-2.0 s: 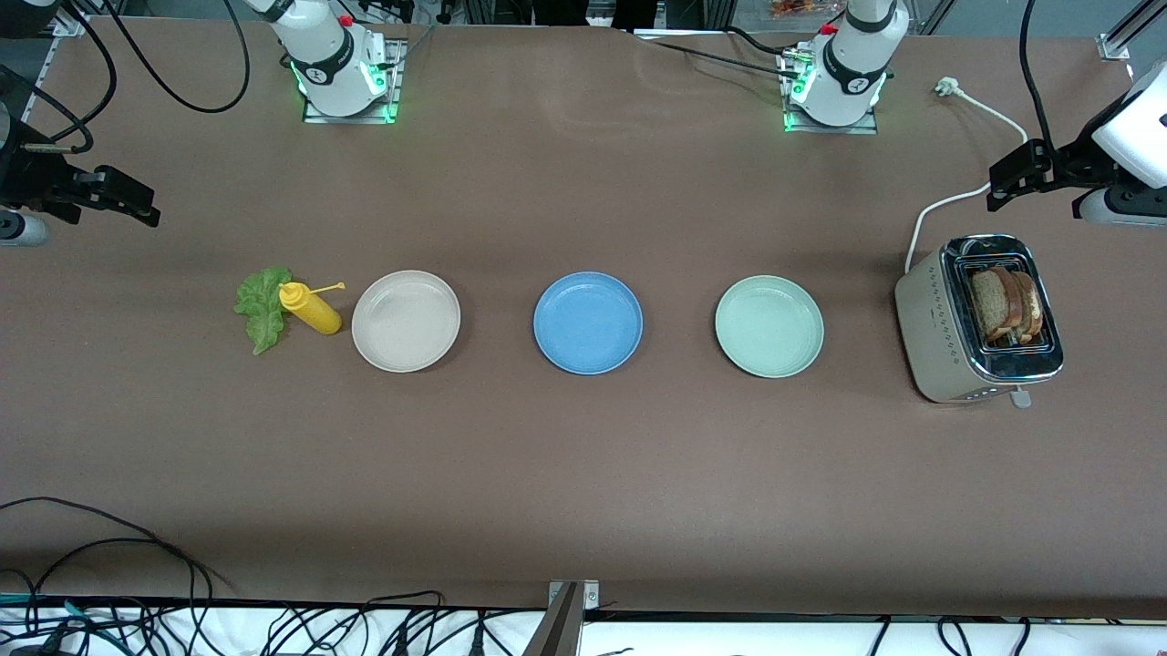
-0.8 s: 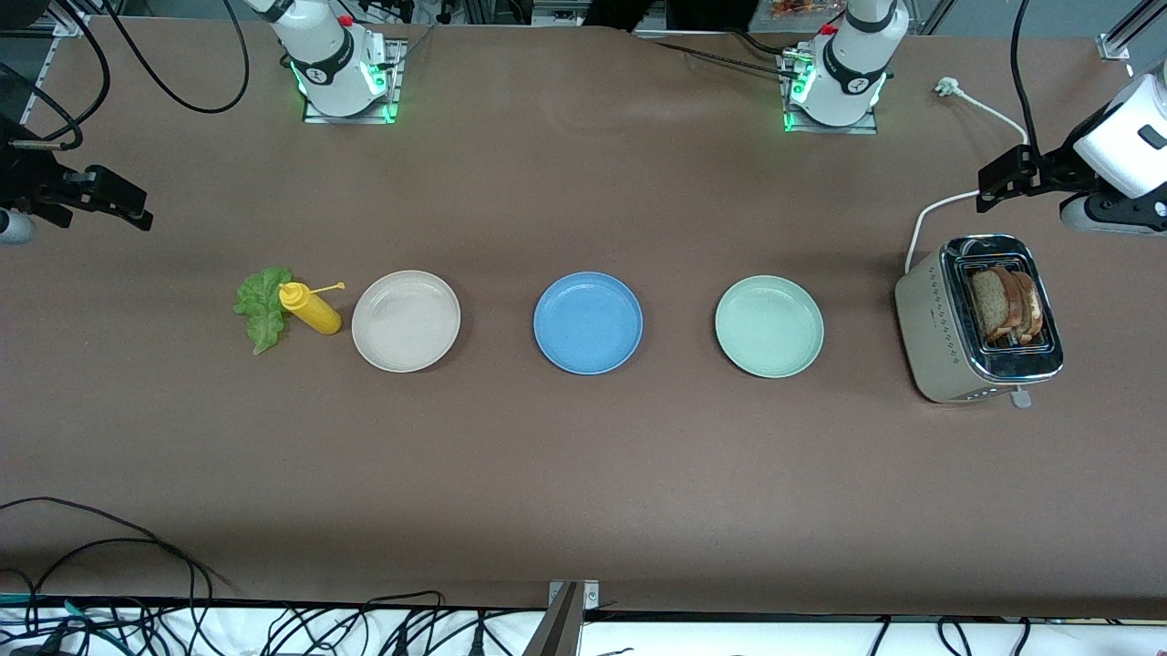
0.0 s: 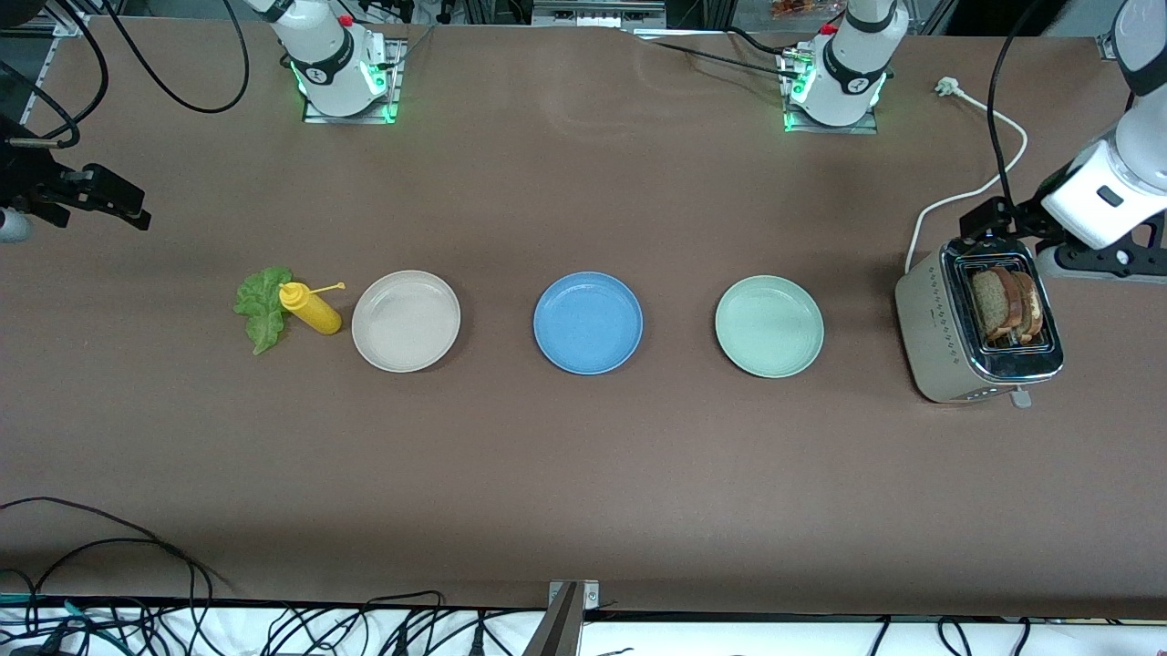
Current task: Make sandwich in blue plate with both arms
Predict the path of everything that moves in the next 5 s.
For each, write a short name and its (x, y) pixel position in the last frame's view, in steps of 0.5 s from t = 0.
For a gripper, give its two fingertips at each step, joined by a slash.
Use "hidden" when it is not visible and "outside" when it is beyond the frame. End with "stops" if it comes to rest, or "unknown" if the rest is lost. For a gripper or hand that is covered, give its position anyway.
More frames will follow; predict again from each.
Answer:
slice of brown bread: (992, 306) (992, 306) (992, 306) (992, 306) (992, 306) (992, 306) (992, 306) (992, 304) (999, 299) (962, 286) (859, 288)
robot's left gripper: (965, 248)/(1036, 253) (968, 293)/(1030, 292) (973, 313)/(1027, 309) (970, 317)/(1019, 312) (975, 314)/(1022, 311) (978, 316)/(1025, 312) (984, 316)/(1030, 312) (988, 316)/(1010, 314) (1016, 310)/(1025, 309) (989, 277)/(996, 278) (876, 267)/(883, 268)

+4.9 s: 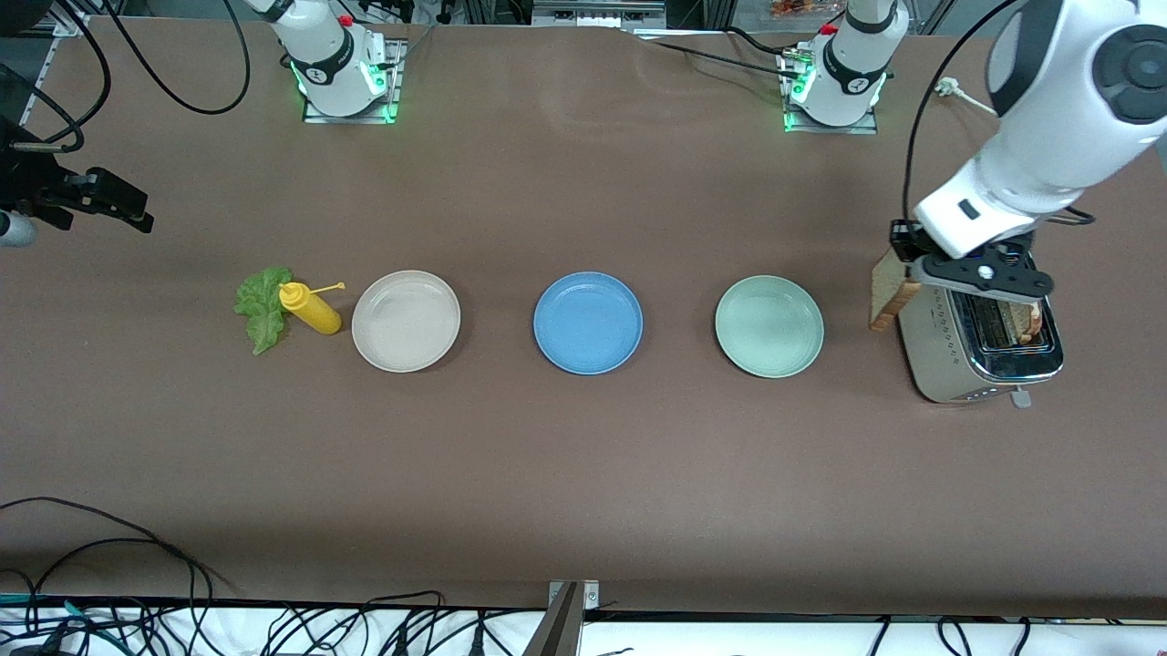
slice of brown bread: (892, 290) (770, 283) (680, 278) (607, 287) (588, 296) (580, 303) (577, 317) (580, 326) (583, 322) stops
robot's left gripper: (906, 270)/(914, 272) (786, 255)/(792, 257) (692, 246)/(698, 248) (613, 286)/(618, 287) (581, 298)/(586, 299) (583, 306)/(587, 308) (587, 324)/(592, 325) (593, 335)/(597, 336) (592, 321)/(596, 323) (588, 320)/(602, 323) (593, 330)/(621, 336)
robot's right gripper: (72, 224)/(146, 226) (72, 232)/(146, 235) (72, 235)/(146, 237) (70, 244)/(144, 247) (87, 263)/(159, 265) (115, 264)/(185, 264) (123, 263)/(191, 264) stops

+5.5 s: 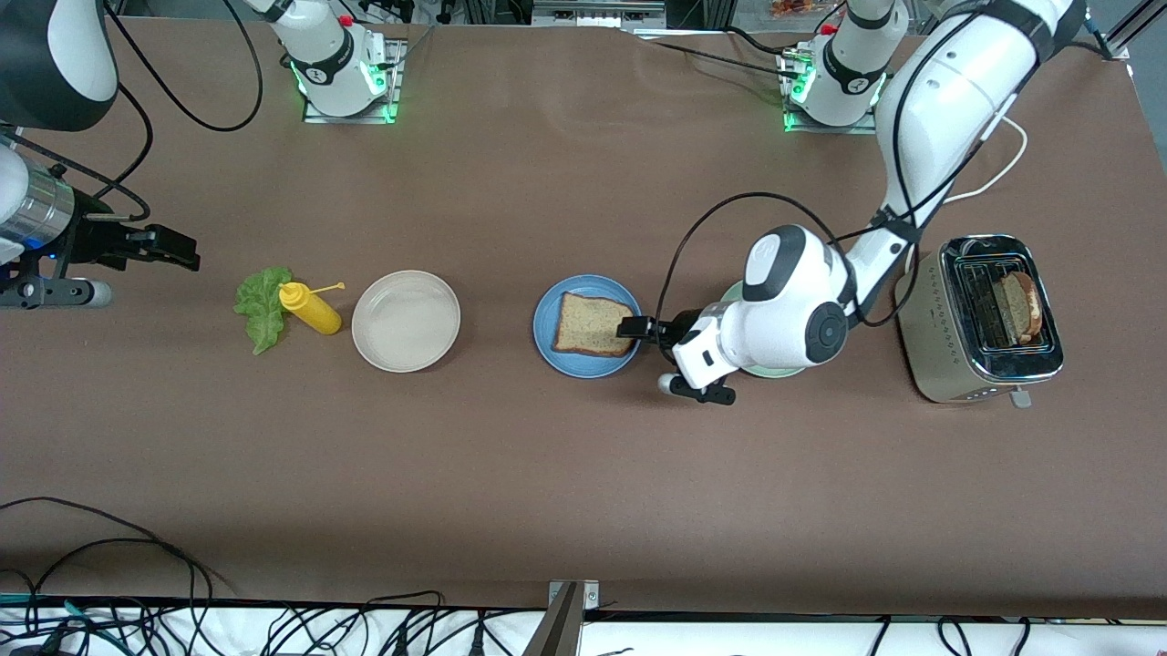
green lettuce leaf: (264, 306) (264, 306) (264, 306) (264, 306) (264, 306) (264, 306) (262, 308) (229, 292) (194, 258) (265, 253) (389, 270)
robot's left gripper: (618, 331)/(659, 342) (713, 309)/(764, 326) (845, 276)/(909, 297) (966, 217)/(1040, 234) (992, 192)/(1070, 208) (1001, 177)/(1080, 190) (1004, 178)/(1083, 188) (1013, 180)/(1092, 188) stops
robot's right gripper: (125, 264)/(193, 264) (126, 264)/(194, 264) (145, 273)/(209, 271) (169, 296)/(222, 294) (198, 314)/(244, 311) (235, 317)/(268, 316) (252, 319)/(256, 319) (218, 308)/(221, 308) (179, 268)/(181, 267) (256, 266)/(260, 266) (373, 283)/(376, 284)

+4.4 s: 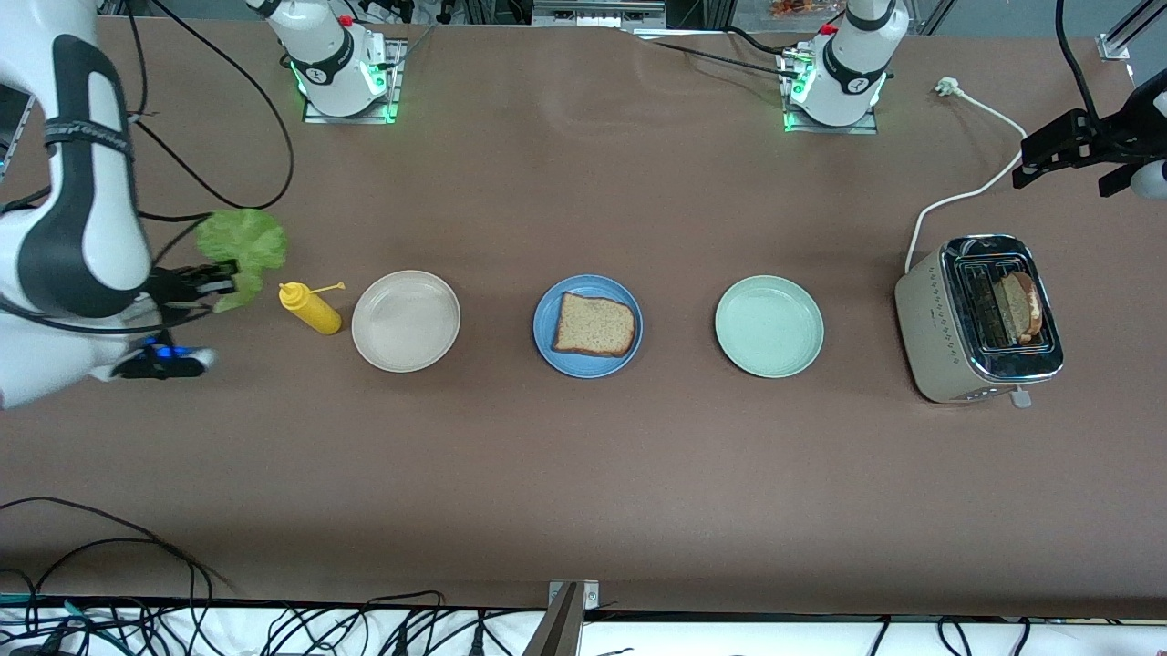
green lettuce leaf: (241, 250) (365, 266) (486, 296) (557, 317) (584, 326) (578, 327) stops
robot's right gripper: (228, 264)/(231, 264) (348, 277)/(351, 278) (476, 312)/(479, 313) (555, 339)/(557, 340) (566, 330)/(580, 338) (526, 345)/(569, 364) (453, 356)/(505, 373) (336, 340)/(398, 348) (222, 301)/(291, 299) (168, 293)/(230, 276) (176, 294)/(215, 260)

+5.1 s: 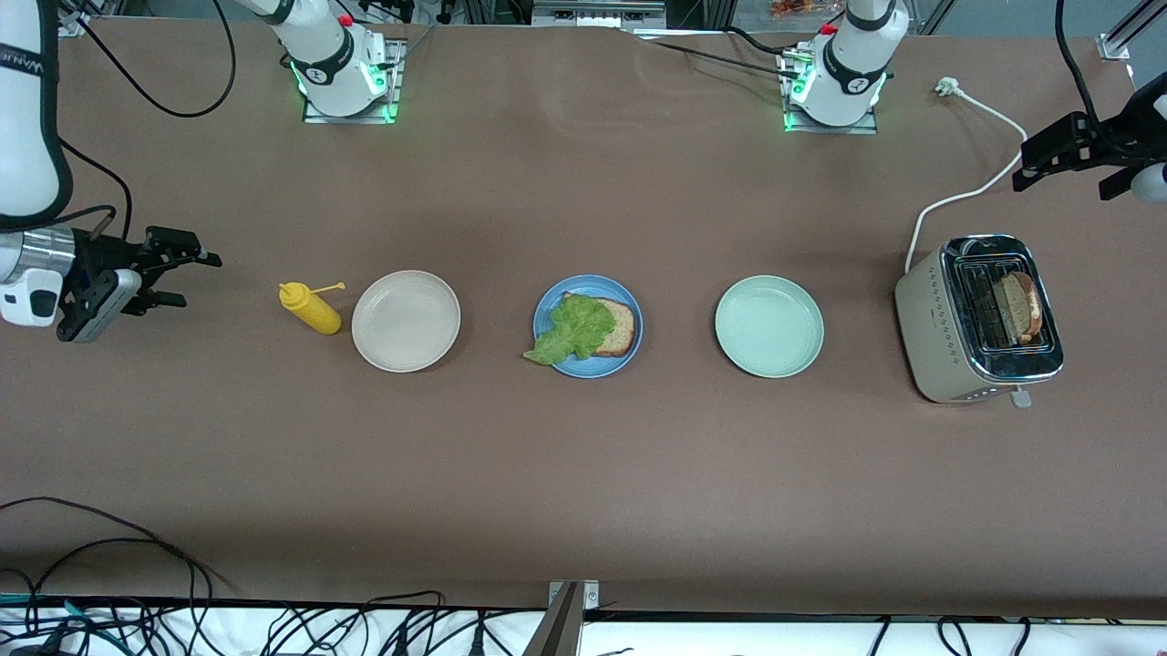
yellow mustard bottle: (310, 308) (310, 308) (310, 308) (310, 308) (313, 308) (317, 308) (311, 312) (309, 314) (348, 324) (399, 327) (453, 312)
robot's right gripper: (183, 299)/(217, 262) (217, 321)/(233, 273) (263, 325)/(268, 275) (293, 328)/(293, 280) (307, 324)/(306, 290) (317, 313)/(317, 300) (303, 317)/(302, 307) (288, 321)/(288, 310) (351, 332)/(354, 321) (413, 339)/(419, 328) (460, 323)/(466, 313)

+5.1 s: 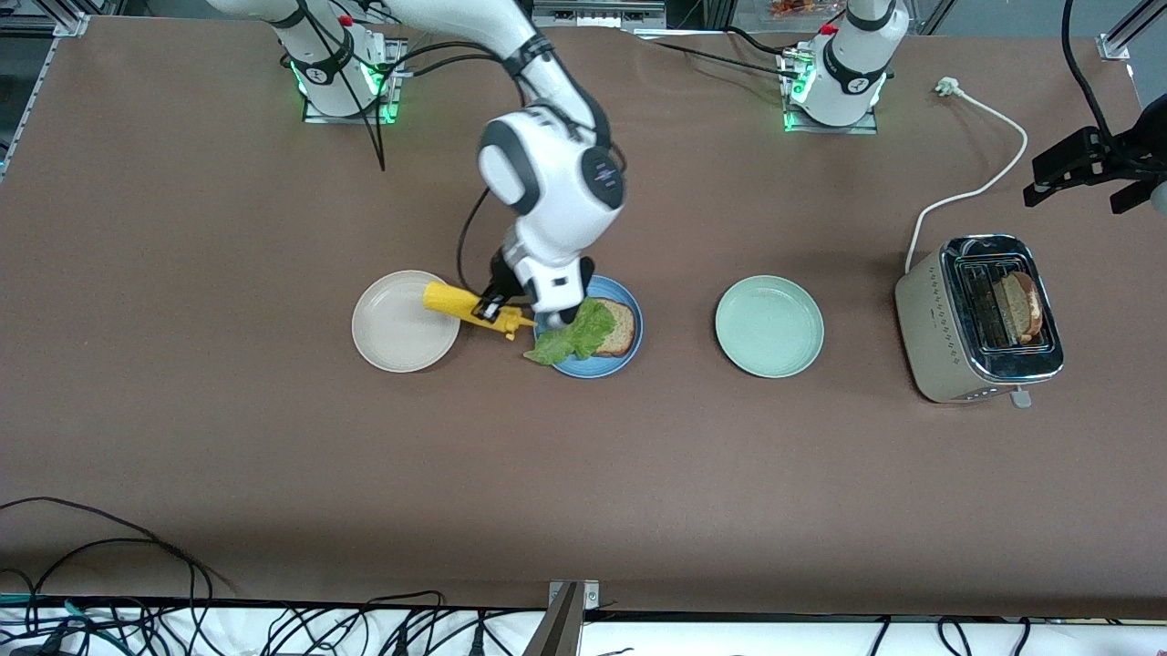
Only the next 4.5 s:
yellow mustard bottle: (472, 306) (492, 301) (492, 302) (481, 304) (440, 322) (401, 340) (359, 349) (317, 341) (293, 336) (288, 332)
robot's left gripper: (1029, 198)/(1110, 205) (1030, 198)/(1111, 205) (1030, 198)/(1111, 205) (1027, 199)/(1108, 206) (1029, 202)/(1109, 208) (1049, 228)/(1128, 229) (1025, 278)/(1092, 277) (1000, 312)/(1059, 310) (1005, 322)/(1059, 318) (1017, 318)/(1044, 316)
robot's right gripper: (478, 314)/(482, 306) (501, 306)/(502, 299) (498, 310)/(500, 303) (489, 308)/(492, 304) (444, 331)/(449, 324) (394, 361)/(398, 353) (354, 355)/(356, 347) (315, 343)/(314, 334) (293, 340)/(292, 333) (289, 330)/(287, 323)

